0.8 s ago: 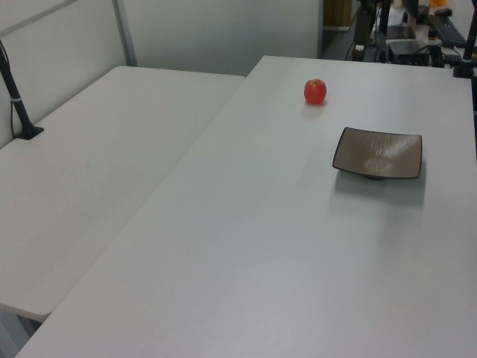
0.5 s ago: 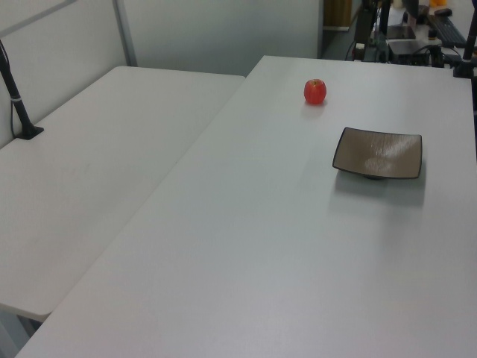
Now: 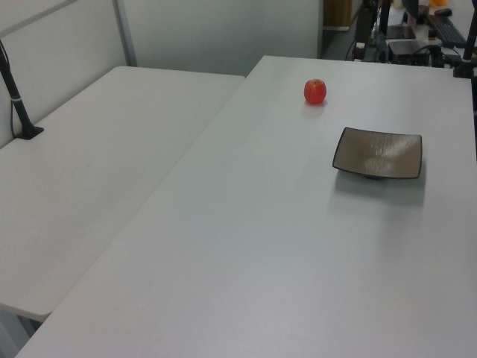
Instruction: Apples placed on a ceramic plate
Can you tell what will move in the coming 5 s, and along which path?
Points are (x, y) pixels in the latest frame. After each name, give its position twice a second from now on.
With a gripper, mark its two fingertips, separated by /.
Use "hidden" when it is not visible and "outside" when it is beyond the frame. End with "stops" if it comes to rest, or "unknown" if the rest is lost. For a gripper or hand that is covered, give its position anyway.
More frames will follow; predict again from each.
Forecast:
robot gripper: (359, 57)/(362, 39) (360, 57)/(363, 39) (351, 55)/(358, 38) (322, 48)/(337, 34) (299, 41)/(320, 31) (299, 45)/(323, 38) (301, 64)/(325, 59) (302, 78)/(326, 73) (304, 88)/(327, 82) (306, 95)/(326, 88) (306, 91)/(324, 84)

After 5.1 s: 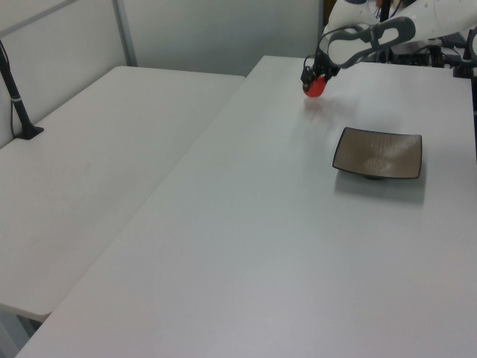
red apple: (314, 84) (306, 43) (325, 46) (357, 84) (363, 125) (369, 145) (371, 150) (380, 151) stops
robot gripper: (306, 89)/(323, 83) (297, 48)/(317, 40) (320, 52)/(333, 39) (359, 91)/(360, 73) (367, 133)/(366, 113) (373, 154)/(372, 133) (376, 158)/(373, 137) (376, 155)/(371, 136) (370, 136)/(365, 120) (356, 87)/(358, 72) (354, 51)/(360, 36)

